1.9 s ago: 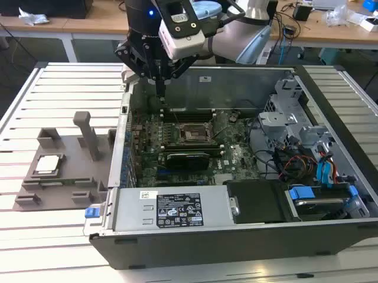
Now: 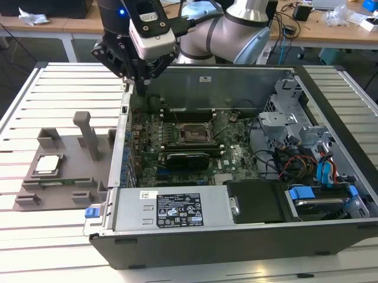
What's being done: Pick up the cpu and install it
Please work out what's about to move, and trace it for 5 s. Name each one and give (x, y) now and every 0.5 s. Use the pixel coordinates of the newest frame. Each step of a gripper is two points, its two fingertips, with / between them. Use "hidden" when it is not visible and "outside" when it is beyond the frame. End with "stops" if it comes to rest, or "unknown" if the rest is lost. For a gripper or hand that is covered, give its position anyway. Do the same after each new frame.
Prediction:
gripper: (143, 96)/(143, 96) (139, 96)/(139, 96) (132, 97)/(131, 97) (126, 97)/(126, 97) (121, 97)/(121, 97) (118, 97)/(117, 97) (113, 97)/(112, 97) (108, 97)/(108, 97) (105, 97)/(105, 97) (101, 97)/(101, 97) (98, 97)/(98, 97)

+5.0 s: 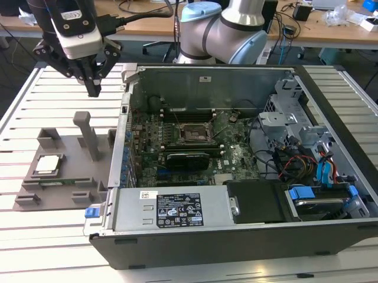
gripper: (98, 97)/(98, 97) (96, 97)/(95, 97) (94, 97)/(93, 97) (92, 97)/(92, 97) (89, 97)/(88, 97) (84, 97)/(84, 97) (76, 97)/(76, 97) (71, 97)/(71, 97) (64, 97)/(63, 97) (54, 97)/(54, 97) (47, 97)/(46, 97)

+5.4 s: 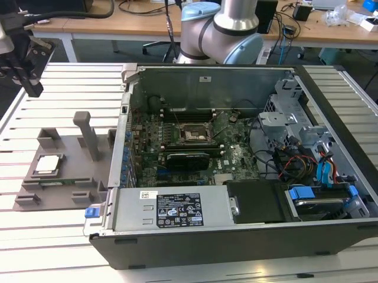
gripper: (41, 97)/(41, 97) (34, 97)/(33, 97) (28, 97)/(28, 97) (23, 98)/(22, 98) (19, 98)/(18, 98) (17, 98)/(16, 98) (17, 98)/(16, 98) (16, 98)/(16, 98) (16, 98)/(16, 98) (17, 98)/(16, 98) (29, 97)/(1, 96)

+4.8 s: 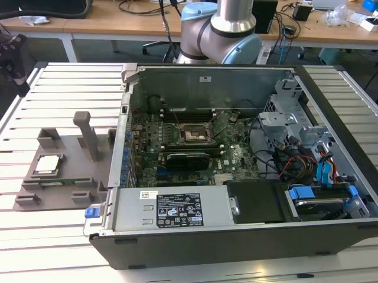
gripper: (25, 98)/(7, 97) (30, 97)/(1, 96) (30, 97)/(1, 96) (30, 97)/(0, 96) (30, 97)/(1, 96) (30, 99)/(1, 98) (31, 100)/(2, 99) (32, 102)/(3, 101) (31, 104)/(2, 104) (32, 105)/(3, 105) (33, 107)/(4, 107)

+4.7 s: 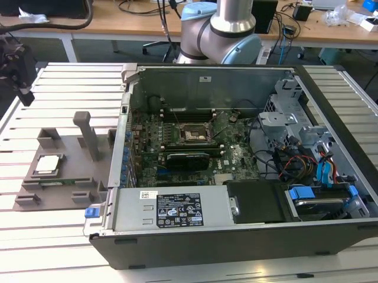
gripper: (32, 106)/(3, 106) (33, 108)/(5, 108) (34, 109)/(6, 109) (34, 110)/(6, 110) (35, 111)/(7, 110) (35, 111)/(7, 111) (36, 112)/(8, 112) stops

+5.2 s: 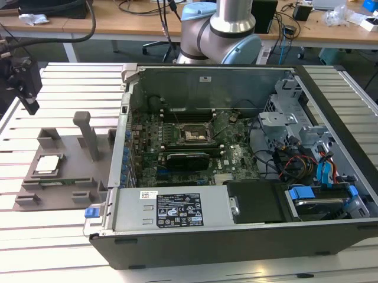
gripper: (37, 115)/(10, 114) (37, 115)/(10, 115) (38, 116)/(11, 116) (39, 117)/(12, 117) (40, 119)/(13, 118) (40, 120)/(13, 119) (41, 120)/(14, 120) (41, 121)/(14, 121) stops

